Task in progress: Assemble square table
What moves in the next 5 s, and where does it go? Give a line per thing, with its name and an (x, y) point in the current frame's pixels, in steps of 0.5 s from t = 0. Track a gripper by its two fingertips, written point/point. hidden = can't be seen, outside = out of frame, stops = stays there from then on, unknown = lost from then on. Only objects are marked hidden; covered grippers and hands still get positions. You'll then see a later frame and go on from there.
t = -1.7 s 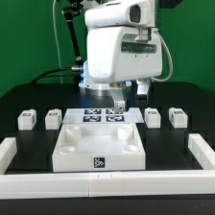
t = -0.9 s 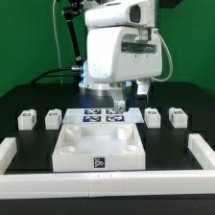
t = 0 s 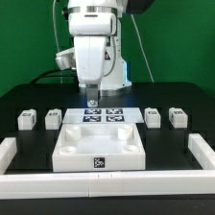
white square tabletop: (99, 147) (99, 147) (99, 147) (99, 147) (93, 146) (89, 145) (103, 147) (126, 151) (149, 154) (158, 156) (158, 158)
gripper: (92, 106)/(94, 100) (108, 123)/(111, 115) (100, 135)/(104, 126) (100, 136)/(103, 129) (101, 133)/(102, 132) (101, 133)/(102, 132) (122, 135)/(122, 134) (145, 139)/(144, 138) (151, 142)/(150, 141) (152, 142)/(151, 141) (154, 147)/(148, 137)

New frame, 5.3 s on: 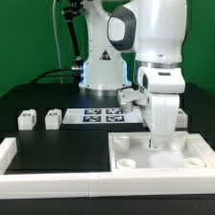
gripper: (154, 148)/(148, 136) (154, 148)/(148, 136) (160, 129)/(160, 119) (173, 120)/(185, 114) (171, 118)/(193, 114) (176, 117)/(203, 115) (169, 115)/(196, 114) (168, 113)/(193, 114) (171, 114)/(196, 115) (173, 117)/(198, 121) (174, 118)/(195, 121)

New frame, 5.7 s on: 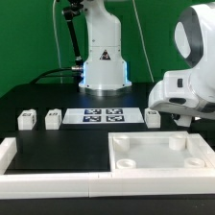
white square tabletop: (158, 158) (158, 158) (158, 158) (158, 158) (158, 158) (158, 158) (157, 158) (156, 158) (154, 158) stops
white table leg: (181, 117) (178, 101) (174, 86) (178, 79) (192, 84) (204, 98) (201, 116) (198, 131) (195, 133) (192, 135) (195, 139)
gripper: (178, 119)/(190, 120) (173, 99)/(187, 100) (166, 76)/(180, 76) (167, 72)/(184, 72) (179, 70)/(196, 68) (202, 88)/outside (193, 109)/(210, 108) (189, 118)/(206, 117) (187, 110)/(206, 109) (184, 122)/(202, 121) (189, 128)/(207, 127)

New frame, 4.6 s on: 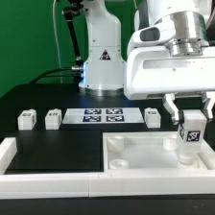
white square tabletop: (151, 158) (154, 157) (158, 155) (158, 154) (158, 154) (158, 154) (158, 154) (158, 154) (158, 154) (158, 156) (159, 158)
white table leg: (191, 136) (196, 140) (198, 140) (196, 139) (195, 139) (195, 139) (195, 139) (195, 139) (194, 139) (196, 142) (197, 143)
gripper: (184, 122)/(202, 121) (191, 130)/(209, 129) (192, 129)/(209, 128) (183, 130)/(210, 129) (177, 131)/outside (178, 127)/outside (173, 132)/(213, 128) (180, 135)/(213, 132) (184, 134)/(203, 135) (183, 133)/(196, 137) (187, 134)/(192, 139)

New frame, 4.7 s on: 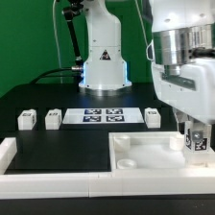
gripper: (187, 134)/(195, 139) (187, 133)/(201, 140) (180, 132)/outside (176, 135)/(210, 137) (185, 135)/(203, 137) (190, 135)/(202, 141) (192, 134)/(199, 143) (179, 133)/(210, 146) (177, 136)/outside (180, 137)/outside (192, 138)/(209, 142)

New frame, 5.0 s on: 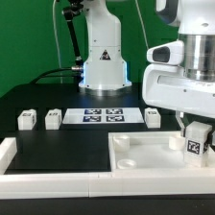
gripper: (192, 138)/(209, 142) (195, 138)/(205, 144) (200, 139)/(202, 146) (189, 135)/(212, 147) (184, 137)/outside (181, 141)/outside (186, 141)/(204, 144) (184, 141)/(197, 146) (188, 138)/(188, 145) (189, 137)/(186, 144) (191, 135)/(185, 148)

